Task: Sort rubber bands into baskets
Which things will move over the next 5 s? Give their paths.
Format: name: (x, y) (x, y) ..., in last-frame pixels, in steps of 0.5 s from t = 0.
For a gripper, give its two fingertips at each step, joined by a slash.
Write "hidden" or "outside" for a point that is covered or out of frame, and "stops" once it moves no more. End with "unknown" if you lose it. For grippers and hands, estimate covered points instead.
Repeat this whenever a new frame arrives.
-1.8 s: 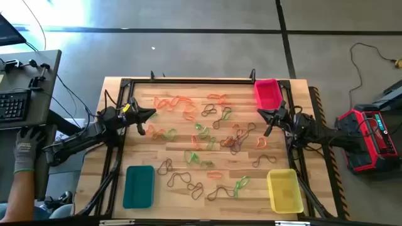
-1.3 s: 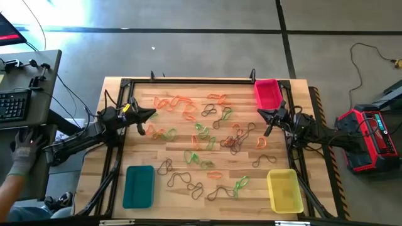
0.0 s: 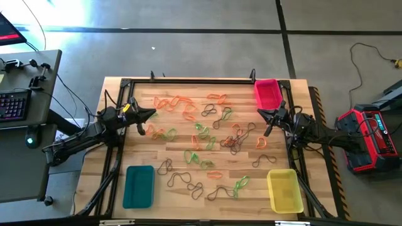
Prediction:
robot's right gripper: (257, 110)/(257, 110) (257, 110)/(257, 110) (257, 110)/(257, 110) (257, 110)/(257, 110) (257, 111)/(257, 111) (255, 111)/(255, 111) (241, 119)/(242, 117) (225, 122)/(226, 118) (215, 137)/(216, 133) (219, 162)/(219, 157) (216, 173)/(217, 166)

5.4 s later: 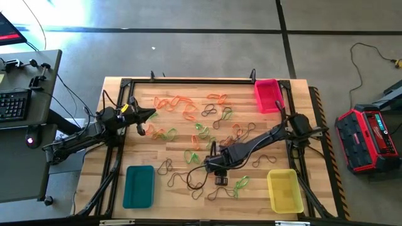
orange rubber band: (215, 175) (215, 175) (215, 164) hidden hidden hidden (266, 96) stops
robot's right gripper: (217, 172)/(217, 167) (217, 171)/(217, 171) (214, 161)/(214, 161) (233, 119)/(233, 119) (268, 93)/(268, 93) (269, 90)/(269, 90) (266, 97)/(270, 96) (256, 90)/(262, 87) (228, 109)/(231, 104) (221, 104)/(225, 99) (225, 103)/(227, 100)

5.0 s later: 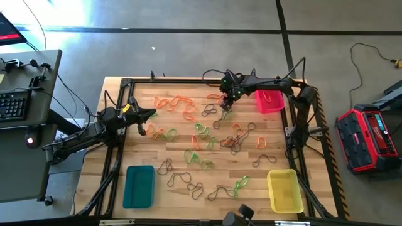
orange rubber band: (227, 104) (227, 104) (241, 100) (255, 96) (267, 93) (268, 96) stops
orange rubber band: (222, 99) (222, 99) (222, 99) (222, 99) (222, 99) (222, 99) (222, 99) (222, 99) (222, 98) (224, 97) (240, 91)
robot's right gripper: (225, 103)/(227, 100) (226, 103)/(227, 102) (232, 97)/(232, 97) (264, 84)/(264, 84) (269, 88)/(269, 88) (255, 89)/(260, 86) (226, 97)/(230, 95) (225, 95)/(229, 93) (225, 97)/(228, 95) (225, 93)/(225, 93) (245, 84)/(245, 84)

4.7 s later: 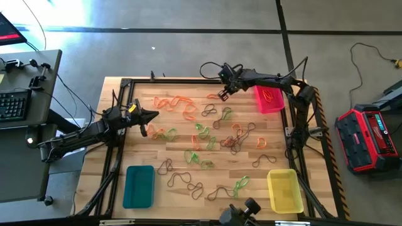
orange rubber band: (225, 96) (251, 87) (266, 95) stops
orange rubber band: (214, 96) (214, 96) (214, 96) (214, 96) (214, 96) (214, 96) (214, 96) (214, 96) (215, 96) (219, 93) (250, 91)
robot's right gripper: (229, 89)/(229, 89) (258, 78)/(258, 78) (269, 89)/(269, 89) (265, 95)/(267, 94) (258, 86)/(263, 83) (224, 100)/(227, 95) (216, 98)/(219, 92) (217, 100)/(220, 94) (219, 97)/(220, 97) (223, 93)/(223, 93) (255, 84)/(255, 84)

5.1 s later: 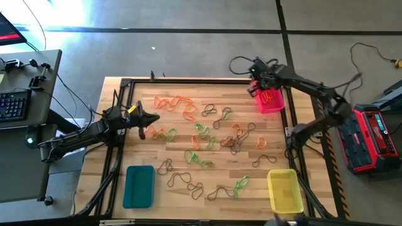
orange rubber band: (258, 91) (268, 102) stops
robot's left gripper: (160, 117)/(160, 118) (160, 116)/(160, 116) (161, 110)/(161, 110) (163, 102)/(165, 105) (164, 99)/(167, 102) (163, 100)/(166, 103) (165, 97)/(165, 97) (164, 99)/(166, 101) (162, 100)/(165, 103) (166, 100)/(166, 100) (169, 99)/(169, 99)
robot's right gripper: (262, 86)/(262, 86) (269, 96)/(269, 96) (266, 98)/(271, 96) (255, 91)/(261, 87) (242, 96)/(248, 91) (234, 97)/(239, 92) (234, 97)/(239, 92) (228, 101)/(232, 96) stops

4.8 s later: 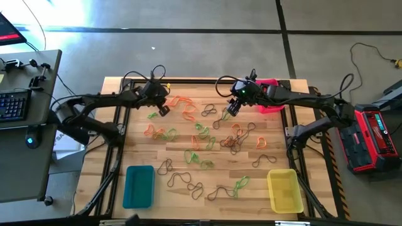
orange rubber band: (165, 103) (174, 102) (183, 105) (192, 110) (197, 114) (199, 116) (199, 118) (201, 118) (242, 108) (264, 104) (265, 103)
robot's left gripper: (166, 100)/(166, 100) (174, 100)/(174, 100) (184, 103)/(184, 103) (194, 107)/(194, 107) (198, 113)/(198, 113) (198, 113)/(198, 113) (199, 115)/(199, 116) (196, 110)/(197, 116) (191, 108)/(193, 114) stops
robot's right gripper: (227, 101)/(232, 96) (223, 106)/(226, 100) (218, 116)/(220, 111) (209, 122)/(212, 116) (197, 121)/(200, 114) (194, 126)/(198, 116) (195, 121)/(196, 120) (202, 116)/(202, 116) (246, 92)/(246, 92) (270, 93)/(270, 93) (270, 96)/(274, 96)

